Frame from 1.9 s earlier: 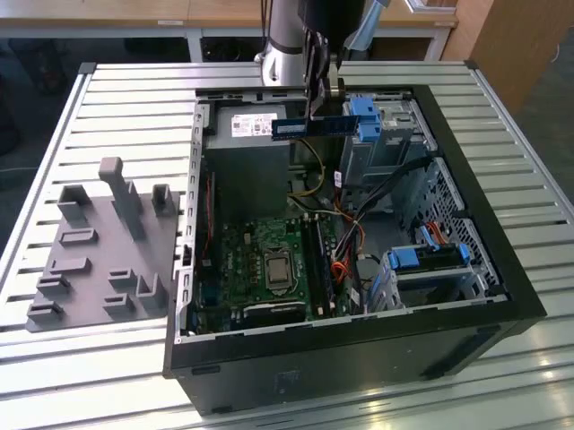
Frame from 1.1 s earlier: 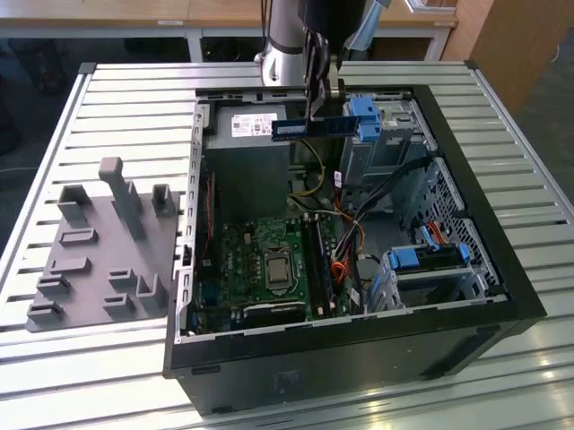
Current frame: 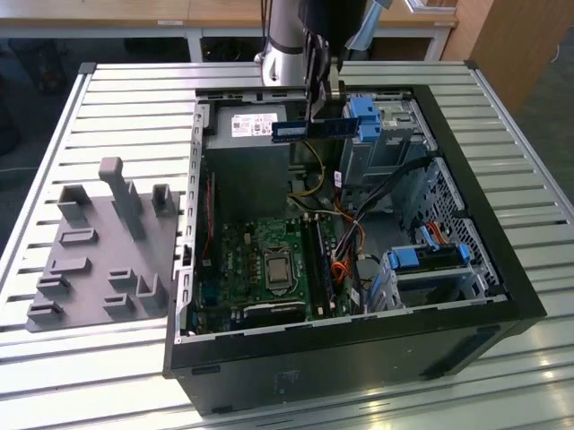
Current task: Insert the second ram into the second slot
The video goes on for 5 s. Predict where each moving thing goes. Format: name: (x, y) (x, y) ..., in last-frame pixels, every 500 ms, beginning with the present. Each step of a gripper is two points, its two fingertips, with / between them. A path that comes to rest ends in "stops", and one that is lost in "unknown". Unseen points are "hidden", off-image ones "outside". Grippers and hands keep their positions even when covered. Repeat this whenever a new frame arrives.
blue RAM stick: (316, 130) (316, 131) (316, 133) (317, 135) (317, 138) (318, 141) (318, 144) (318, 147) (319, 150) stops
black two-finger gripper: (317, 133)/(316, 129) (317, 135)/(316, 130) (317, 136)/(316, 132) (317, 139)/(317, 134) (318, 142)/(317, 137) (319, 145)/(318, 140) (319, 148)/(318, 143) (319, 151)/(318, 146) (320, 154)/(319, 149) stops

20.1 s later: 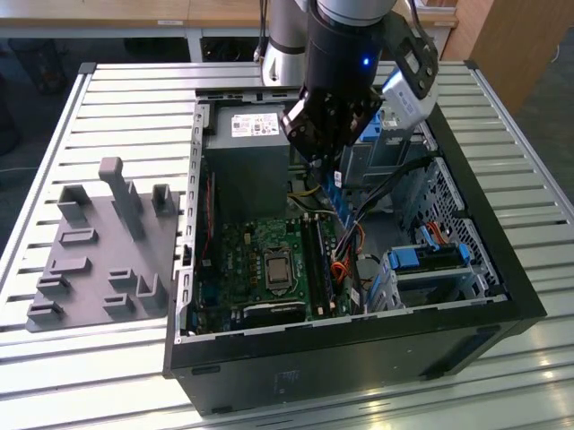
blue RAM stick: (326, 181) (326, 182) (325, 183) (325, 185) (325, 186) (325, 188) (325, 190) (324, 192) (324, 194) stops
black two-finger gripper: (321, 180)/(327, 178) (321, 181)/(327, 179) (321, 182)/(327, 181) (321, 183)/(327, 182) (321, 185)/(327, 183) (321, 186)/(327, 185) (321, 189)/(327, 188) (321, 190)/(327, 189) (320, 192)/(326, 191) stops

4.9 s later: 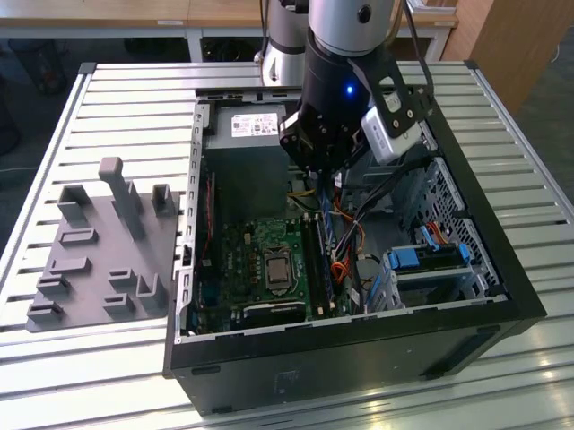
blue RAM stick: (324, 197) (323, 199) (323, 202) (322, 204) (322, 206) (322, 208) (322, 209) (321, 211) stops
black two-finger gripper: (320, 195)/(326, 194) (320, 198)/(326, 197) (319, 200)/(326, 199) (319, 202)/(325, 201) (318, 204)/(325, 203) (318, 206)/(325, 205) (318, 207)/(324, 206) (317, 209)/(324, 208) stops

